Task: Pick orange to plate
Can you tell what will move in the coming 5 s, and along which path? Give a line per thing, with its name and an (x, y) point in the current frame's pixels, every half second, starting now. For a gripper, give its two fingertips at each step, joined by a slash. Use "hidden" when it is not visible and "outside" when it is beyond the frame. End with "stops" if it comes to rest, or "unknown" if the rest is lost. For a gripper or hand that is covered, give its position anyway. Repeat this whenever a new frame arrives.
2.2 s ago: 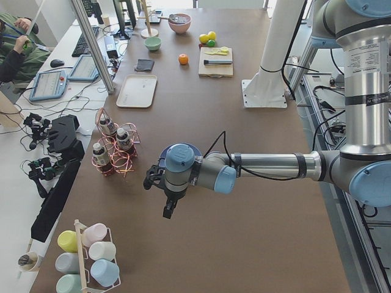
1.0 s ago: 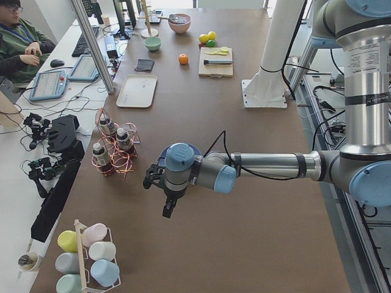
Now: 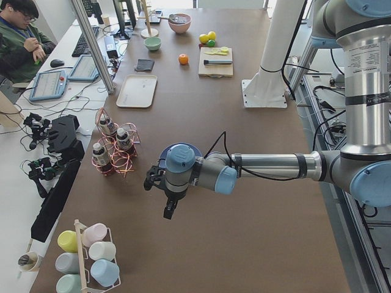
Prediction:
robot's left gripper: (169, 215)/(177, 195) (169, 215)/(177, 194) (170, 215)/(178, 195) (170, 215)/(178, 195) (170, 215)/(178, 195) (170, 215)/(178, 195) (170, 215)/(178, 195) (169, 213)/(177, 193) (158, 204)/(168, 185) (154, 199)/(164, 180) (153, 189)/(161, 171)
robot's right gripper: (196, 4)/outside (195, 4)/outside (195, 4)/outside (195, 4)/outside (195, 4)/outside (195, 4)/outside (195, 4)/outside (195, 4)/outside (195, 4)/outside (194, 6)/(193, 2) (188, 9)/(187, 5)

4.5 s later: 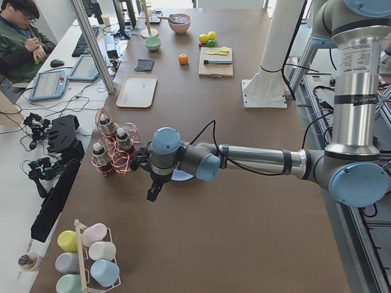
blue plate: (183, 161) (183, 161) (183, 161) (183, 161) (183, 161) (183, 161) (182, 155) (182, 148) (182, 136) (184, 118) (189, 103)
robot's left gripper: (154, 198)/(164, 180) (153, 188)/(161, 170) (161, 189)/(167, 171) (169, 187)/(176, 170) (175, 186)/(181, 171) (179, 185)/(181, 179) (178, 177)/(179, 175) (174, 167)/(174, 166) (173, 155)/(174, 154) (178, 135)/(178, 134) (184, 117)/(184, 116)
robot's right gripper: (193, 6)/(193, 2) (187, 9)/(187, 5) (182, 15)/(183, 11) (181, 22)/(182, 18) (181, 24)/(182, 20) (181, 24)/(182, 20) (181, 24)/(182, 20) (181, 24)/(182, 20) (181, 24)/(182, 20) (180, 28)/(182, 24) (179, 39)/(181, 34)

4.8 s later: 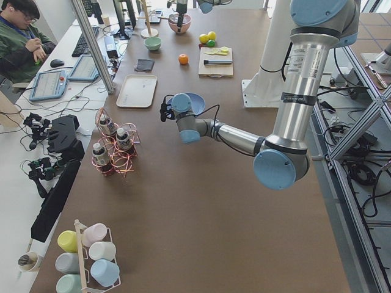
blue plate: (188, 106) (191, 99) (194, 92) (197, 87) stops
orange: (183, 59) (183, 59) (183, 59) (183, 59) (183, 59) (183, 59) (183, 60) (183, 61) (183, 61) (182, 61) (187, 68)
robot's left gripper: (182, 123)/(182, 122) (186, 106)/(186, 105) (196, 98)/(196, 98) (197, 99)/(197, 98) (196, 102)/(196, 93) (195, 105)/(195, 92) (195, 105)/(195, 92) (194, 105)/(194, 92) (194, 106)/(194, 92) (187, 107)/(188, 94) (175, 111)/(179, 98)
robot's right gripper: (179, 35)/(181, 30) (179, 44)/(181, 39) (181, 49)/(183, 44) (182, 52)/(184, 46) (183, 56)/(185, 50) (181, 62)/(183, 56) (181, 64)/(182, 58) (183, 66)/(184, 60) (182, 66)/(184, 61) (182, 66)/(183, 62) (186, 75)/(187, 70)

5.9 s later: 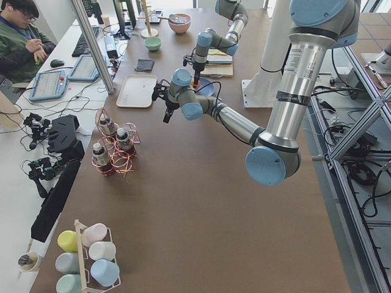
robot's left gripper: (165, 122)/(171, 109) (165, 125)/(170, 112) (166, 126)/(171, 113) (164, 137)/(171, 124) (150, 161)/(160, 146) (143, 190)/(156, 173) (155, 205)/(165, 185) (159, 211)/(168, 190) (158, 213)/(168, 192) stops
robot's right gripper: (194, 90)/(195, 84) (195, 91)/(196, 85) (194, 91)/(196, 83) (186, 76)/(188, 69) (182, 51)/(182, 45) (185, 26)/(184, 21) (192, 11)/(192, 6) (190, 4)/outside stops

